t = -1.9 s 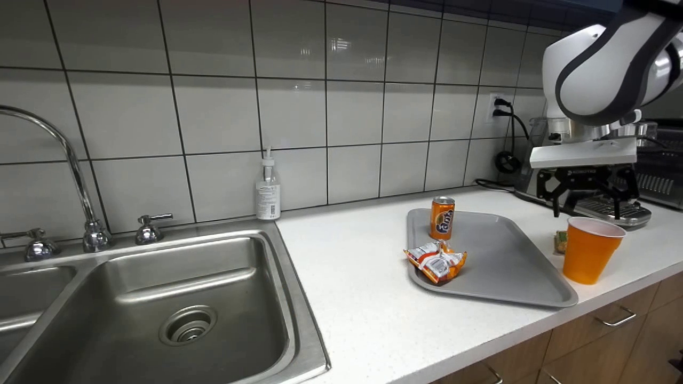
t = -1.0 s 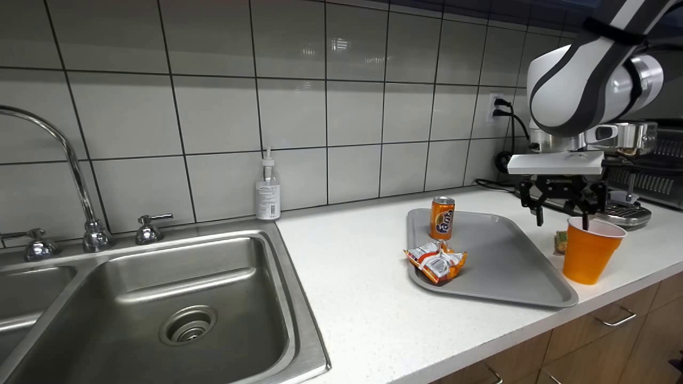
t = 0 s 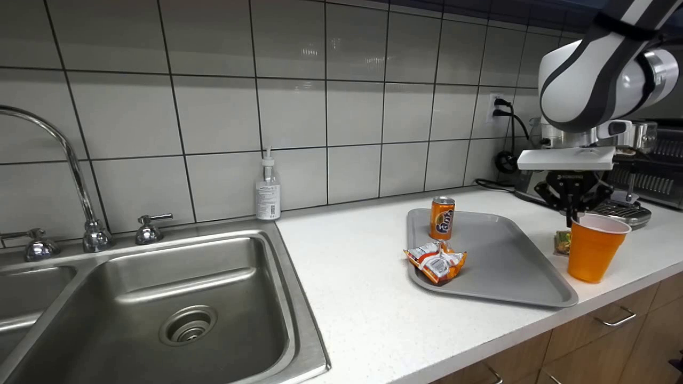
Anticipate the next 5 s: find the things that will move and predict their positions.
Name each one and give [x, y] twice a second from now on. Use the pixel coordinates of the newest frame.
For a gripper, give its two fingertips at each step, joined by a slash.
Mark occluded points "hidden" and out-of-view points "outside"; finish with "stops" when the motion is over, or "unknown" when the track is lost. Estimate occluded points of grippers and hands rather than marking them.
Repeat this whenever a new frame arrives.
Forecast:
orange plastic cup: [594, 246] [588, 233] [561, 229] [536, 229] [521, 237] [513, 246] stops
gripper: [575, 226]/[573, 226] [569, 213]/[567, 213] [548, 205]/[546, 205] [516, 207]/[513, 207] [503, 218]/[500, 217] [496, 225]/[492, 225] [502, 219]/[472, 217] [510, 207]/[465, 204] [526, 199]/[480, 195] [554, 197]/[507, 192] [579, 199]/[531, 194]

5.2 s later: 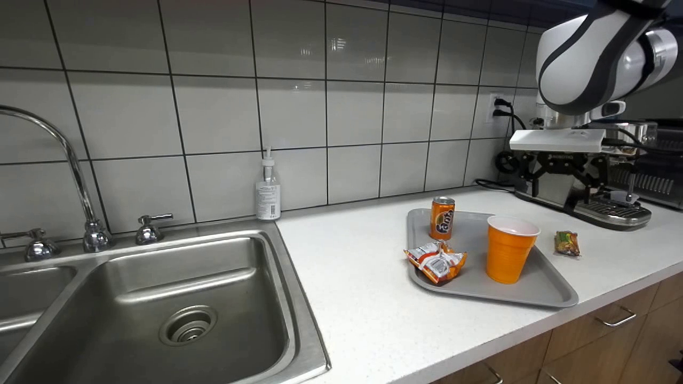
gripper: [586, 201]/[537, 196] [587, 202]/[539, 197] [586, 203]/[538, 197] [580, 210]/[533, 204] [578, 215]/[533, 208] [581, 217]/[537, 211] [583, 221]/[539, 216] [586, 224]/[542, 220] [591, 230]/[547, 225] [592, 236]/[548, 230] [590, 243]/[547, 237]

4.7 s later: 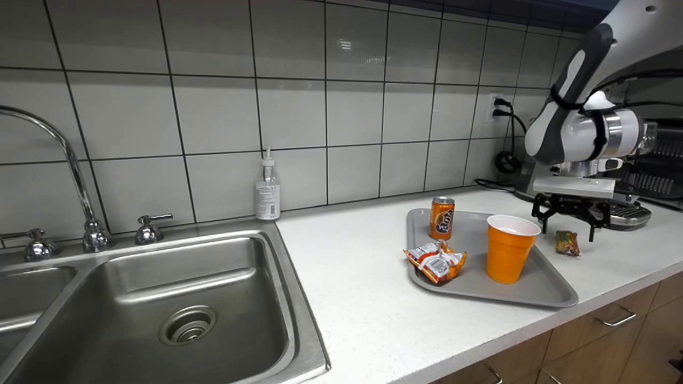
small green snack packet: [567, 243] [567, 243] [561, 242] [559, 238] [541, 228] [522, 218] [503, 218] [487, 222] [486, 231] stops
gripper: [591, 240]/[548, 234] [587, 244]/[547, 238] [574, 245]/[555, 242] [573, 242]/[555, 239] [560, 231]/[543, 228] [532, 223]/[516, 221] [511, 222]/[495, 220] [495, 225]/[480, 223] [493, 230]/[478, 228] [502, 228]/[471, 225] [504, 220]/[469, 216]

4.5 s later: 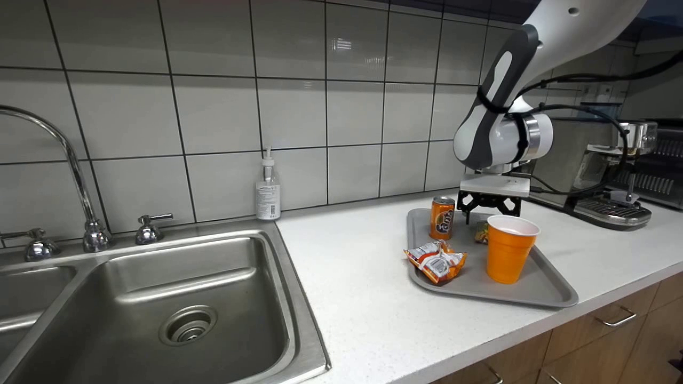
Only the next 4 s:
gripper: [503, 228]/[470, 224] [504, 220]/[469, 216] [506, 215]/[470, 210] [511, 210]/[473, 204] [512, 208]/[472, 202] [505, 210]/[464, 205] [499, 212]/[457, 210] [499, 208]/[457, 206] [497, 204]/[455, 202]

